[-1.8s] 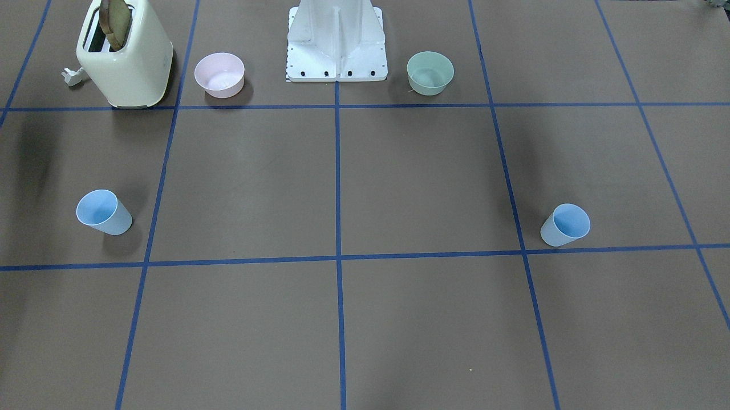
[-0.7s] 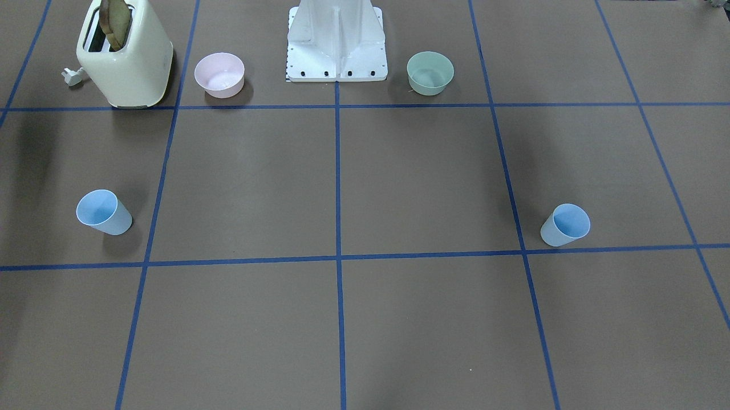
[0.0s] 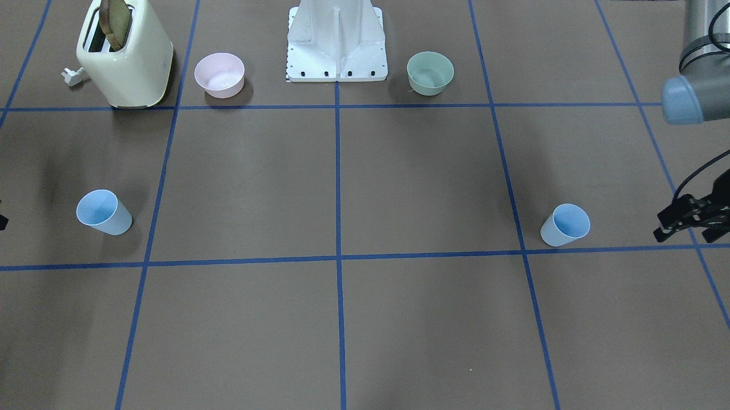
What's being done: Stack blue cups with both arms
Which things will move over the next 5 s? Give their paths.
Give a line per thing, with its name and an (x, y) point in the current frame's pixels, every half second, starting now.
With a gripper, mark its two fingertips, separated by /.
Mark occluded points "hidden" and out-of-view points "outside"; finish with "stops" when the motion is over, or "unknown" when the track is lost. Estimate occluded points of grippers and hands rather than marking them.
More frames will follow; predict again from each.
light blue cup: (566, 226) (566, 226) (566, 226) (566, 226) (566, 226) (566, 225) (544, 218) (522, 210) (480, 198) (432, 184) (410, 179)
robot's left gripper: (704, 239)/(658, 238) (643, 241)/(601, 240) (621, 230)/(581, 229) (607, 225)/(568, 223) (605, 222)/(569, 220) (595, 224)/(572, 223) (579, 224)/(578, 224) (546, 214)/(545, 214) (469, 189)/(468, 189) (431, 178)/(430, 178) (429, 178)/(427, 178)
robot's right gripper: (3, 226)/outside (23, 214)/outside (29, 200)/outside (32, 199)/outside (33, 199)/outside (34, 198)/outside (38, 196)/outside (71, 200)/(27, 206) (94, 213)/(51, 219) (96, 213)/(53, 219) (99, 211)/(61, 217)

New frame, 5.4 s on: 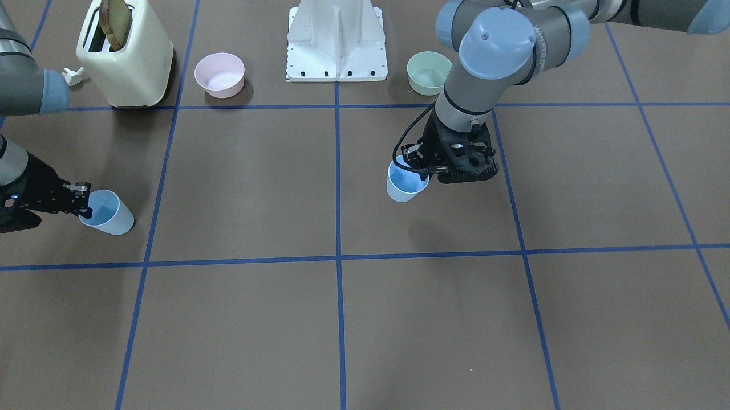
light blue cup: (407, 179) (377, 183) (347, 187) (332, 189) stops
light blue cup: (107, 213) (117, 212) (126, 211) (132, 211) (159, 203) (228, 184) (297, 165) (324, 160) (326, 163) (328, 166) (330, 169)
robot's left gripper: (425, 178)/(423, 178) (379, 175)/(377, 175) (352, 183)/(351, 184) (350, 186)/(348, 186) (388, 180)/(356, 182) (527, 188)/(482, 184) (606, 191)/(559, 183) (619, 191)/(574, 182) stops
robot's right gripper: (92, 214)/(85, 215) (98, 212)/(97, 212) (110, 214)/(109, 214) (112, 214)/(111, 214) (139, 209)/(138, 209) (239, 177)/(238, 177) (301, 156)/(300, 156) (308, 160)/(307, 160) (310, 162)/(308, 162) (312, 164)/(311, 164) (315, 166)/(313, 166)

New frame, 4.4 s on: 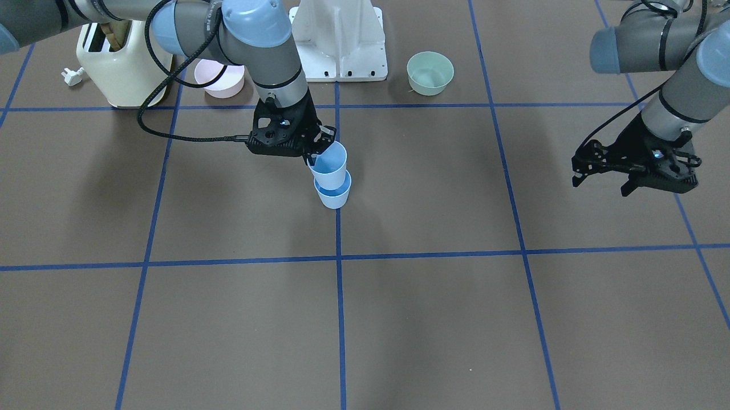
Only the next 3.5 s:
light blue cup: (327, 165) (330, 169) (332, 175) (332, 183) stops
robot's left gripper: (620, 193)/(575, 184) (619, 193)/(575, 184) (619, 193)/(574, 184) (635, 196)/(589, 186) (720, 205)/(671, 193) outside outside outside
robot's right gripper: (312, 163)/(311, 163) (315, 166)/(313, 166) (323, 170)/(303, 169) (265, 202)/(218, 202) (58, 256)/outside outside outside outside

